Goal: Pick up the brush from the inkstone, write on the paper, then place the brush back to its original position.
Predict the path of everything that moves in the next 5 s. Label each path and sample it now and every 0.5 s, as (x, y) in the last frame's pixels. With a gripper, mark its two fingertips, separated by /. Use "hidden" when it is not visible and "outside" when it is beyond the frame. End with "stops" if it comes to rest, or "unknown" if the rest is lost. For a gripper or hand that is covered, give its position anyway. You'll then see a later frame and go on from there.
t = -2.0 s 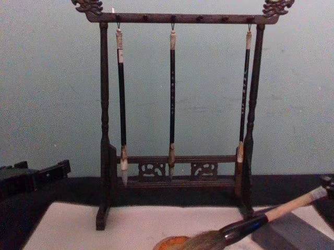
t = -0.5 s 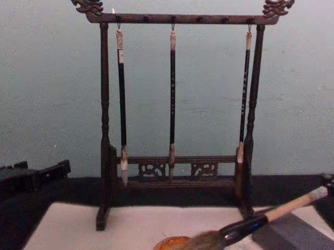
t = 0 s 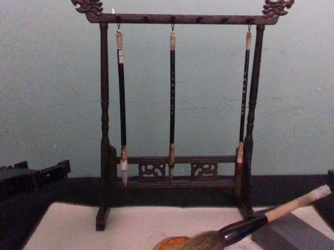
robot's right gripper: (332, 173)/outside outside (333, 185)/outside (321, 176)/(333, 209) (316, 176)/(327, 210) (309, 178)/(318, 212) (300, 180)/(308, 214) (298, 179)/(307, 213) (299, 186)/(305, 206) (303, 193)/(305, 200) (303, 193)/(305, 200)

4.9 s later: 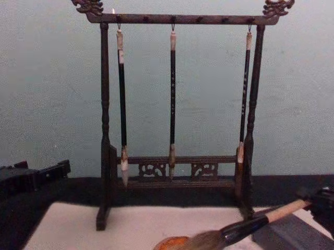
large calligraphy brush with wooden handle: (249, 225) (247, 215) (245, 206) (240, 197) (222, 196) (195, 215) (180, 224) (188, 233) (212, 235) (222, 220) (225, 199)
robot's right gripper: (303, 193)/(305, 200) (310, 187)/(312, 193) (304, 152)/(307, 158) (278, 134)/(281, 139) (248, 115)/(252, 120) (211, 133)/(216, 136) (187, 139)/(193, 142) (205, 148)/(211, 151) (234, 159)/(240, 161) (263, 145)/(268, 148) (252, 103)/(257, 108)

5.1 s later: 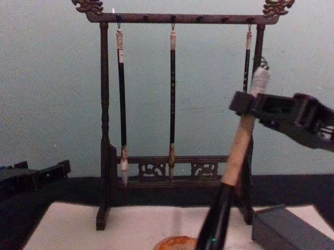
large calligraphy brush with wooden handle: (225, 195) (195, 213) (194, 227) (231, 233) (267, 222) (263, 202) (216, 216) (201, 232) (222, 237) (251, 225) (246, 201)
robot's right gripper: (238, 98)/(243, 103) (200, 118)/(205, 123) (200, 136)/(205, 140) (241, 146)/(246, 150) (287, 136)/(291, 141) (280, 101)/(284, 106) (225, 115)/(229, 120) (212, 147)/(217, 151) (240, 158)/(244, 162) (277, 152)/(280, 156) (274, 102)/(277, 108)

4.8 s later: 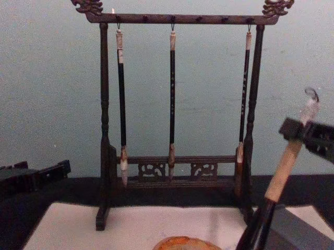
large calligraphy brush with wooden handle: (267, 209) (215, 190) (205, 208) (196, 226) (214, 233) (245, 224) (266, 208) (241, 176) (231, 164) (234, 165) (239, 180)
robot's right gripper: (288, 126)/(291, 131) (233, 94)/(237, 100) (193, 120)/(197, 125) (197, 140)/(202, 145) (230, 152)/(234, 156) (277, 148)/(280, 152) (289, 124)/(292, 129) (259, 88)/(262, 94) (259, 91)/(262, 97) (265, 97)/(268, 103) (273, 119)/(276, 125)

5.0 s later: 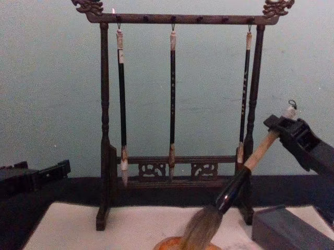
large calligraphy brush with wooden handle: (239, 180) (244, 197) (249, 200) (252, 212) (254, 218) (253, 218) (253, 221) stops
robot's right gripper: (273, 119)/(276, 125) (277, 140)/(281, 146) (285, 146)/(289, 151) (294, 162)/(299, 168) (297, 173)/(302, 179) (295, 172)/(303, 181) (291, 167)/(313, 191) (299, 169)/(332, 197) (318, 178)/outside (333, 156)/outside (331, 130)/outside

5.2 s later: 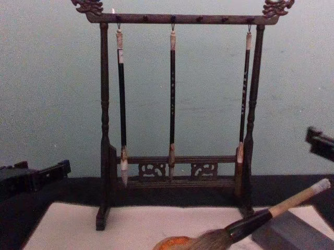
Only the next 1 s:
robot's right gripper: (314, 130)/outside (248, 148)/(293, 122) (231, 157)/(275, 130)

